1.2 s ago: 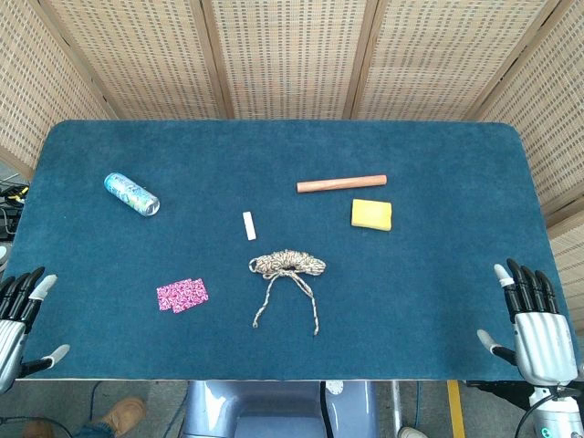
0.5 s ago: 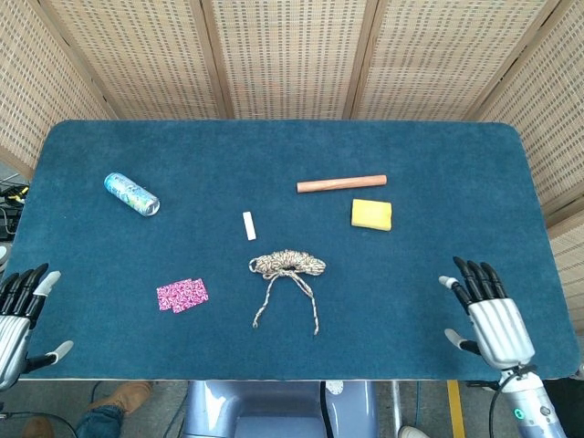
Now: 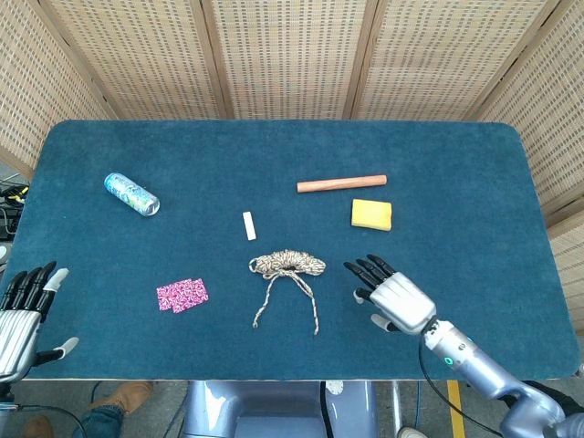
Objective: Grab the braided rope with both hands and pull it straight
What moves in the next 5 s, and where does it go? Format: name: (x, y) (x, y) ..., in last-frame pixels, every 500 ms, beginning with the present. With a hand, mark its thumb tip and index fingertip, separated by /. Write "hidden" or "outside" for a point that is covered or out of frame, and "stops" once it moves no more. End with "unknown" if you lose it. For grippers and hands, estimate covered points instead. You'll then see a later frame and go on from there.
left robot hand: (78, 339)/(67, 270) (79, 339)/(69, 270) (81, 340)/(72, 271) (81, 340)/(73, 271) (82, 340)/(74, 272) (102, 333)/(102, 268) (140, 320)/(153, 265) (201, 303)/(220, 278) (238, 308)/(255, 293) (258, 313)/(272, 302) (262, 316)/(276, 307)
right robot hand: (372, 317)/(356, 296) (330, 323)/(319, 313) (313, 327)/(305, 320) (308, 327)/(302, 322) (307, 324)/(303, 321) (323, 310)/(319, 307) (345, 292)/(341, 289) (346, 289)/(343, 287) (345, 286)/(341, 283) (348, 287)/(344, 283) (351, 288)/(347, 284)

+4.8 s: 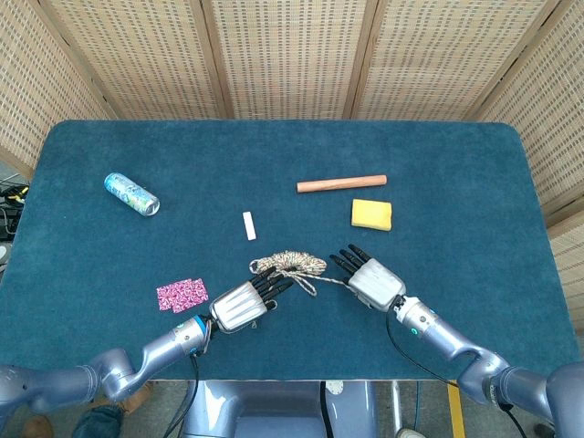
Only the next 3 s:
left robot hand: (261, 316)/(276, 305) (265, 317)/(277, 310) (267, 316)/(276, 311) (269, 314)/(274, 312) (267, 310)/(273, 308) (226, 278)/(231, 275) (182, 257)/(187, 253)
right robot hand: (350, 287)/(347, 284) (351, 288)/(348, 285) (351, 288)/(348, 285) (352, 289)/(349, 286) (353, 288)/(349, 285) (366, 272)/(363, 268) (394, 261)/(390, 256)

